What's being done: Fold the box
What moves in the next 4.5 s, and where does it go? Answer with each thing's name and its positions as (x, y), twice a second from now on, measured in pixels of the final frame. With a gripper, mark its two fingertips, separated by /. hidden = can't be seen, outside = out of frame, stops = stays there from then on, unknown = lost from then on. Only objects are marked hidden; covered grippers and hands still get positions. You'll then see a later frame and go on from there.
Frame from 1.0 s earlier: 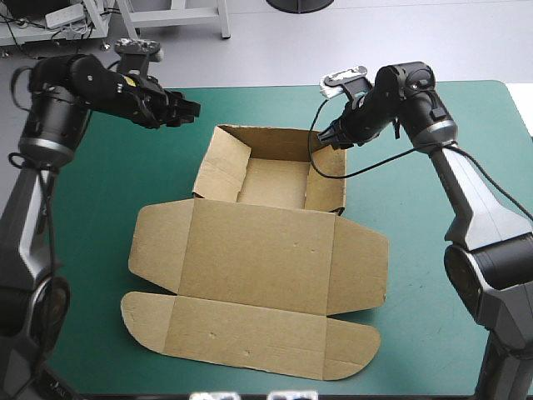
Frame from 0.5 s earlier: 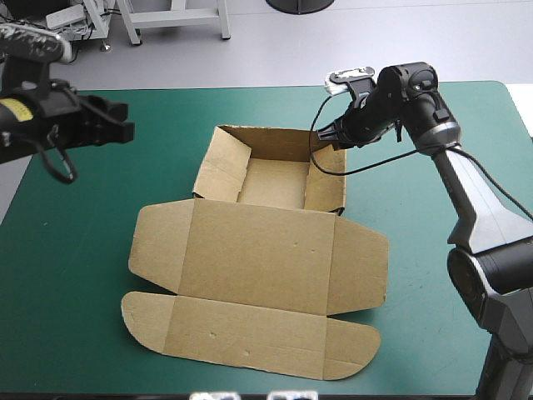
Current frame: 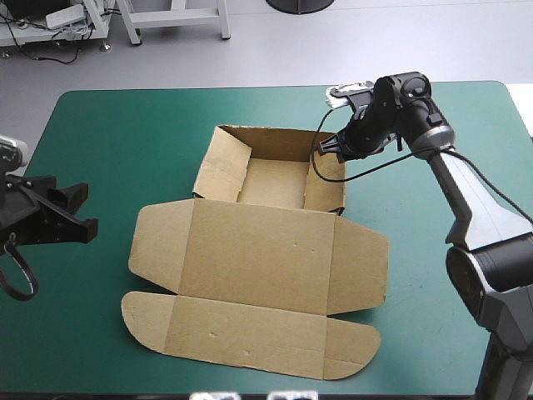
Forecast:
open brown cardboard box: (259, 253) (311, 240) (365, 226) (434, 227) (421, 259) stops
left gripper: (87, 188)/(97, 226) (85, 194)/(95, 236) (83, 201)/(93, 245) (81, 200)/(92, 244) (86, 201)/(96, 245) (87, 207)/(95, 253) (76, 223)/(85, 280) (64, 238)/(74, 306) (67, 262)/(78, 333) (102, 305)/(115, 363)
right gripper: (320, 148)/(342, 158) (340, 130)/(363, 136) (366, 113)/(390, 115) (489, 125)/(515, 132) (478, 185)/(503, 198) (473, 195)/(501, 200) (479, 205)/(513, 193) (485, 216)/(524, 185) (476, 247)/(518, 202) (436, 324)/(471, 272)

